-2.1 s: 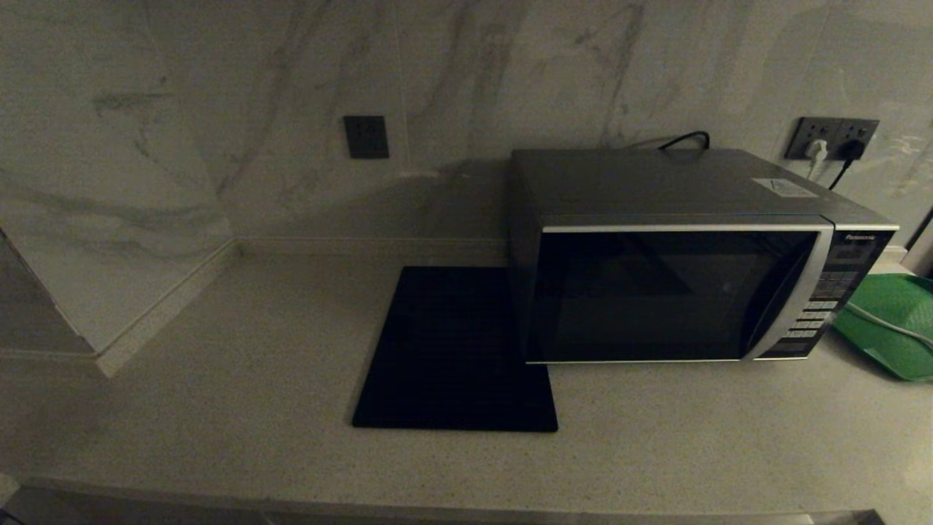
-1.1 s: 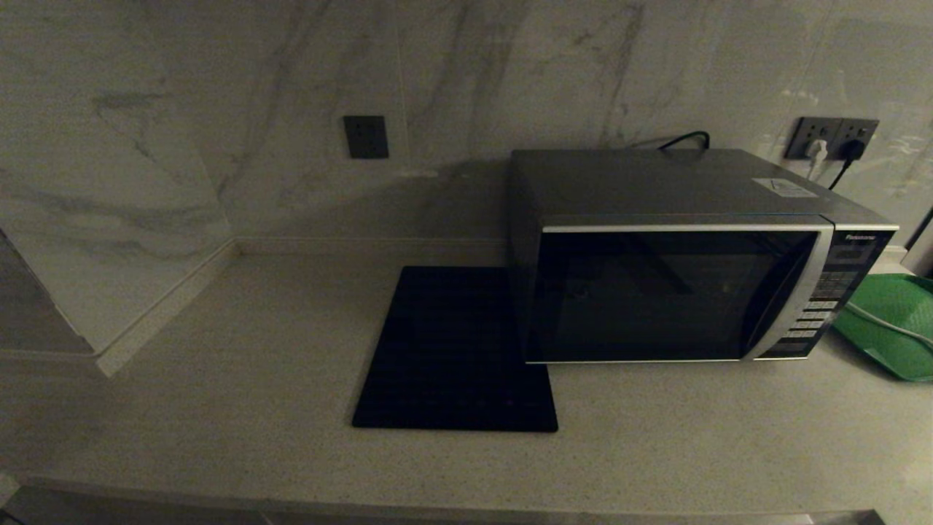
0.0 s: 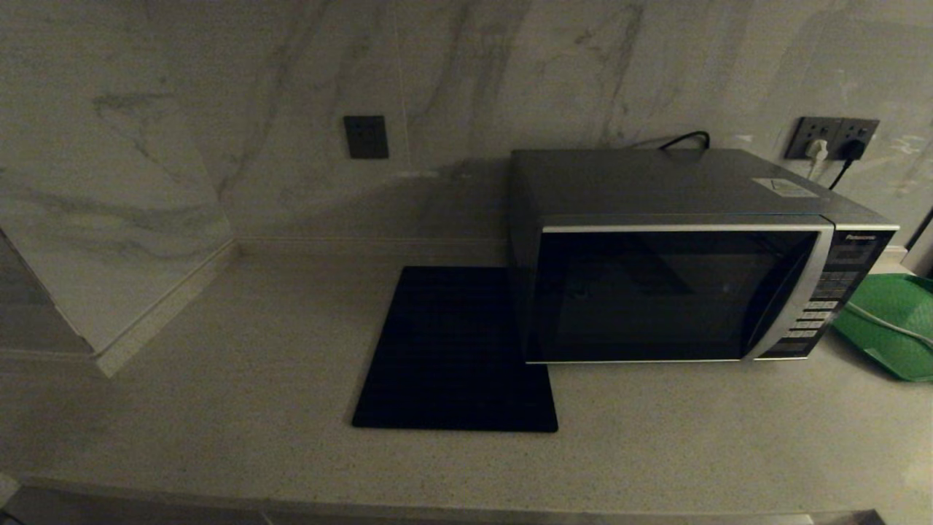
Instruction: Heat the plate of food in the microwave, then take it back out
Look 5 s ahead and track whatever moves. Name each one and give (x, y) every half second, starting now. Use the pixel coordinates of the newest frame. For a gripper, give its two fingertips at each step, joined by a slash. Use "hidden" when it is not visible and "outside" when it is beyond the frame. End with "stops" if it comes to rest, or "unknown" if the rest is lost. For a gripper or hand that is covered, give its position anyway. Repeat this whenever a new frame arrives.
robot's right gripper: outside outside outside outside outside (829, 261)/(908, 277) (788, 282)/(871, 308) (759, 287)/(839, 312) (769, 283)/(846, 309) (771, 282)/(845, 308) (775, 284)/(825, 302)

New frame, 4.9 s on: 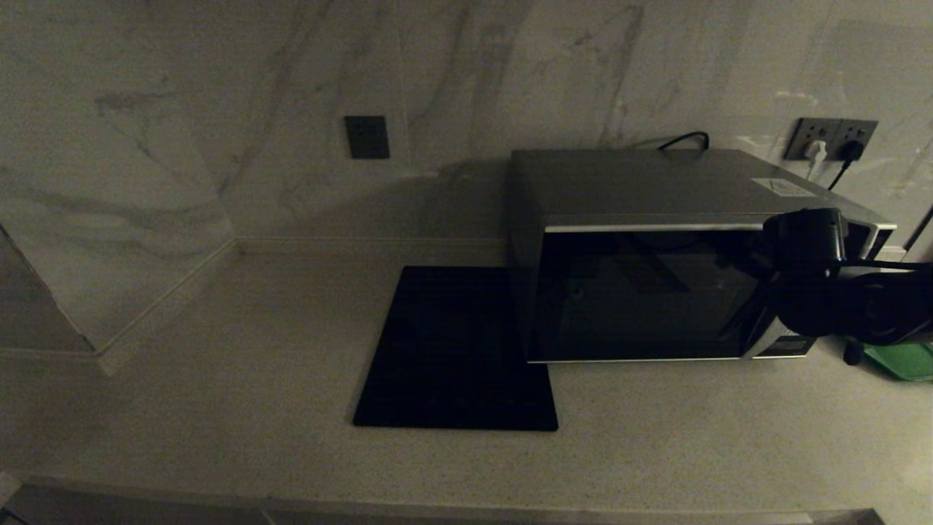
silver microwave: (688, 257) (692, 257) (695, 259) (701, 261) (706, 264) stops
black glass microwave door: (668, 293) (673, 294) (678, 296) (690, 300) (699, 304) (708, 310) (715, 316) (727, 325) (740, 335) (749, 341) (752, 344)
robot's right gripper: (773, 283)/(829, 303) (789, 298)/(802, 302) (789, 303)/(802, 307) (817, 310)/(830, 314) (826, 317)/(838, 322) (840, 326)/(853, 331) (821, 333)/(832, 338) (842, 348)/(854, 353) (870, 365)/(885, 371) (890, 380)/(907, 387) (849, 368)/(923, 397)

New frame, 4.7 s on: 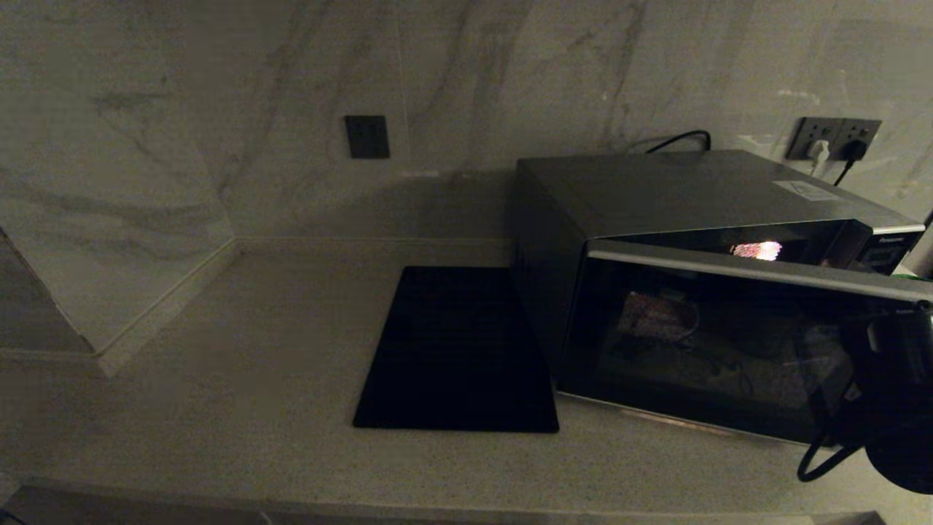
black glass microwave door: (752, 344) (752, 344) (752, 344) (752, 344) (752, 344) (752, 344) (752, 344) (752, 344) (757, 355) (763, 373) (762, 400)
robot's right gripper: (875, 371)/(924, 392) (840, 362)/(929, 396) (931, 305)/outside outside outside outside outside (929, 260)/(931, 262) (887, 278)/(890, 279) (911, 317)/(913, 319) outside

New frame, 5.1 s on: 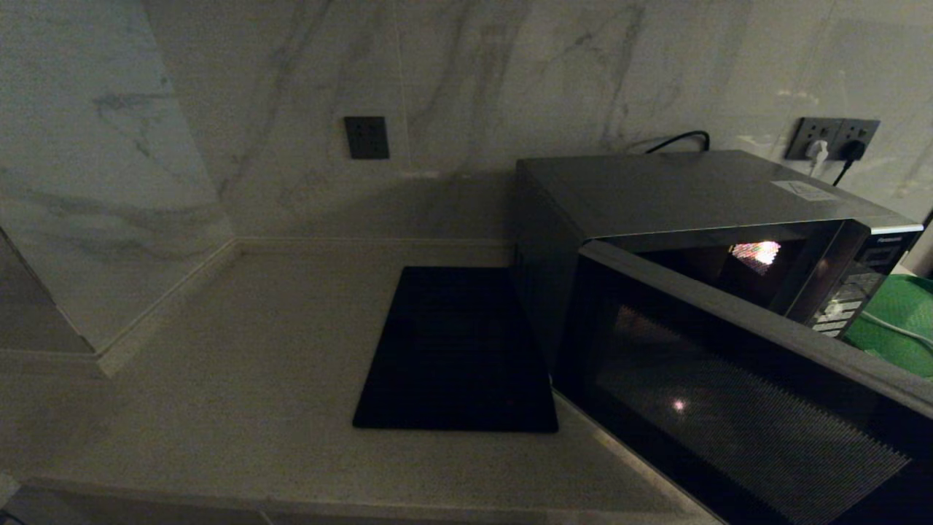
black glass microwave door: (761, 407) (737, 425) (711, 436) (691, 441) (683, 442) stops
robot's right gripper: outside outside outside outside outside outside (816, 298)/(818, 299) (748, 251)/(749, 251) (694, 233)/(696, 233) (650, 231)/(652, 231) (627, 233)/(629, 233)

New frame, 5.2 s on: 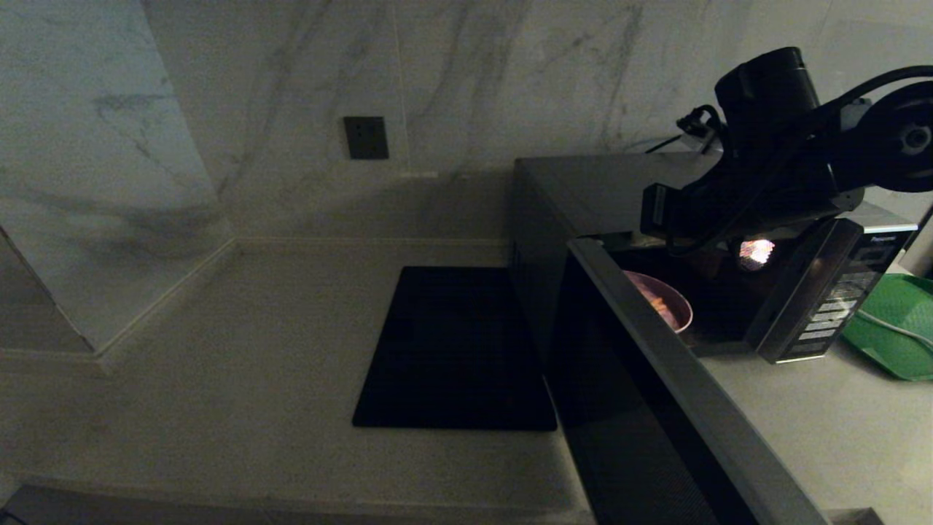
black glass microwave door: (675, 439) (660, 435) (634, 435) (616, 435) stops
robot's right gripper: (623, 231)/(625, 231) (610, 224)/(611, 224) (592, 222)/(593, 222) (580, 220)/(581, 220) (586, 220)/(587, 221) (670, 240)/(672, 240) (780, 313)/(782, 314) (731, 291)/(733, 292) (680, 290)/(681, 291) (661, 288)/(677, 297) (654, 285)/(693, 310)

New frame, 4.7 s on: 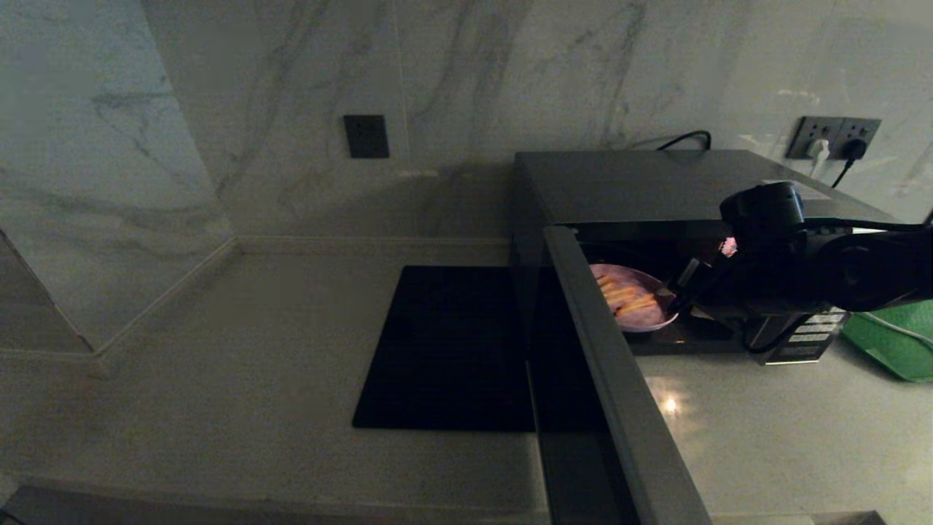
robot's right gripper: (652, 284)/(682, 302) (662, 283)/(707, 314) (659, 292)/(707, 331) (643, 309)/(690, 349) (637, 307)/(684, 347) (638, 318)/(686, 359) (640, 325)/(689, 366) (644, 325)/(693, 367) (636, 307)/(683, 348) (635, 306)/(681, 349) (638, 315)/(681, 360)

